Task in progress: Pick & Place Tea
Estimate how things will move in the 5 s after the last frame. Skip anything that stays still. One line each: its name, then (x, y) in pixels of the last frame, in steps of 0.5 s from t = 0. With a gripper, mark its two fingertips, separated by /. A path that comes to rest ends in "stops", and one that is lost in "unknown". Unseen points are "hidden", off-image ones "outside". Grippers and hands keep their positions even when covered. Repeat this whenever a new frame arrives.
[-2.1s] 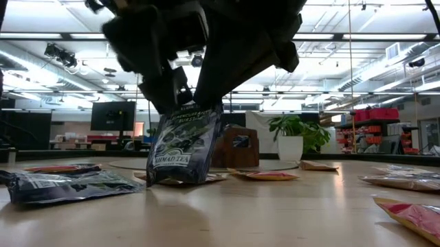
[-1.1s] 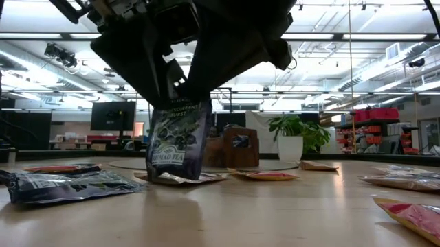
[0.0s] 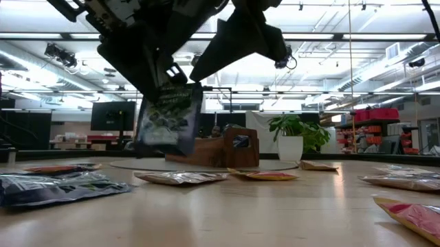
dark purple tea packet: (168, 120) (137, 129) (153, 77) (147, 77) (176, 74) (205, 71) (223, 93) (223, 111) (223, 120) (225, 126) (230, 133)
robot's left gripper: (154, 99)/(154, 99) (130, 105)/(130, 105) (139, 62)/(139, 62) (139, 63)/(134, 58) (168, 12)/outside outside outside outside outside outside outside
robot's right gripper: (165, 56)/(194, 81) (152, 38)/(183, 70) (157, 56)/(181, 79) (167, 66)/(167, 67) (187, 72)/(187, 72) (216, 61)/(216, 61) (228, 80)/(228, 80) (230, 106)/(230, 106) (230, 115)/(230, 115) (233, 122)/(233, 122) (234, 134)/(236, 134)

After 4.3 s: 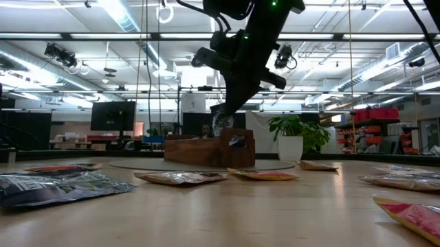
dark purple tea packet: (223, 123) (228, 130) (233, 138) (235, 141) stops
robot's left gripper: outside outside outside outside outside outside (122, 42)/(112, 21) (124, 94)/(112, 70) (70, 143)/(56, 121) (65, 174)/(56, 154) (80, 170)/(75, 148)
robot's right gripper: (228, 114)/(228, 114) (235, 133)/(235, 133) (230, 133)/(238, 134) (237, 116)/(247, 118) (232, 67)/(241, 73) (222, 25)/(231, 38) (240, 12)/(248, 27) outside/(269, 2) outside outside outside/(269, 1)

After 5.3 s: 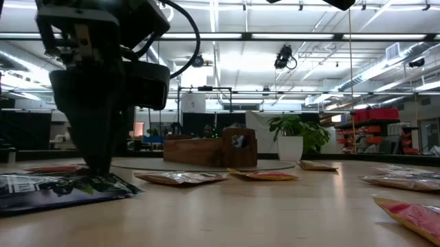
dark purple tea packet: (59, 192) (59, 192) (87, 181) (122, 167) (156, 53) hidden hidden (189, 0) (198, 1) (221, 8) (230, 29)
robot's left gripper: (100, 175)/(96, 158) (86, 184)/(75, 169) (81, 197)/(80, 194) (135, 137)/(135, 137) (184, 7)/(184, 7) outside outside (194, 4)/(194, 4) outside (190, 14)/(188, 2) outside
robot's right gripper: outside/(269, 1) outside/(268, 2) outside/(269, 6) outside outside outside outside outside/(220, 7) outside/(216, 1) (223, 3)/(223, 4) (239, 26)/(239, 26)

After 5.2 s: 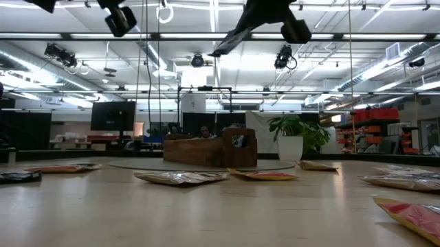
dark purple tea packet: (230, 41) (224, 47) (221, 83) (222, 106) (227, 122) (229, 133) (230, 137) (231, 139) (233, 141) stops
robot's left gripper: outside outside outside outside outside outside outside outside outside (81, 21)/(76, 7) (28, 63)/(19, 34)
robot's right gripper: (234, 35)/(234, 35) (225, 44)/(225, 44) (217, 76)/(217, 76) (224, 103)/(224, 103) (224, 113)/(224, 113) (226, 122)/(226, 122) (227, 124)/(228, 124) (227, 125)/(234, 125) (218, 110)/(234, 113) (187, 61)/(202, 71) (175, 43)/(191, 55)

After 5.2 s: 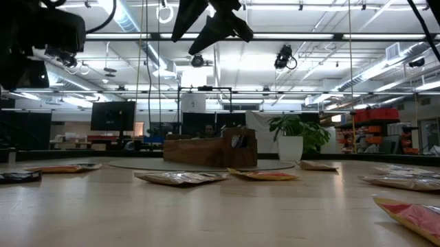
dark purple tea packet: (11, 178) (11, 178) (11, 178) (10, 178) (13, 179) (15, 179) (15, 178) (15, 177) (30, 171) (77, 150) (150, 39)
robot's left gripper: (8, 90)/outside (2, 136)/outside outside outside outside (19, 149)/(13, 142) (21, 160)/outside (4, 186)/outside (22, 185)/(19, 186) (79, 146)/(79, 146) (138, 51)/(138, 51)
robot's right gripper: (175, 41)/(191, 54) (174, 39)/(191, 52) (175, 38)/(191, 51) (175, 38)/(191, 51) (174, 38)/(191, 51) (174, 38)/(192, 52) (174, 38)/(192, 52) (176, 39)/(193, 52) (177, 40)/(194, 52) (164, 24)/(183, 43) outside/(186, 19)

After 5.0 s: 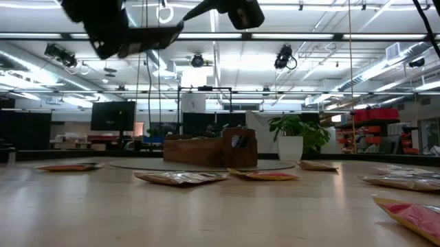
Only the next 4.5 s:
dark purple tea packet: (150, 39) (155, 21) (153, 17) (151, 15) (163, 20) (177, 26) (195, 42) (216, 63) (215, 66) (223, 88)
robot's left gripper: (138, 51)/(138, 51) (146, 30)/(146, 30) (145, 30)/(145, 30) (144, 29)/(144, 29) (149, 8)/(149, 8) (149, 15)/(148, 13) (149, 15)/outside outside outside outside
robot's right gripper: outside/(186, 19) outside/(189, 19) (176, 5)/(177, 7) outside/(181, 10) outside/(185, 14) (183, 9)/(184, 10) (219, 41)/(219, 41) (225, 56)/(225, 56) (225, 59)/(225, 59) (232, 81)/(232, 81)

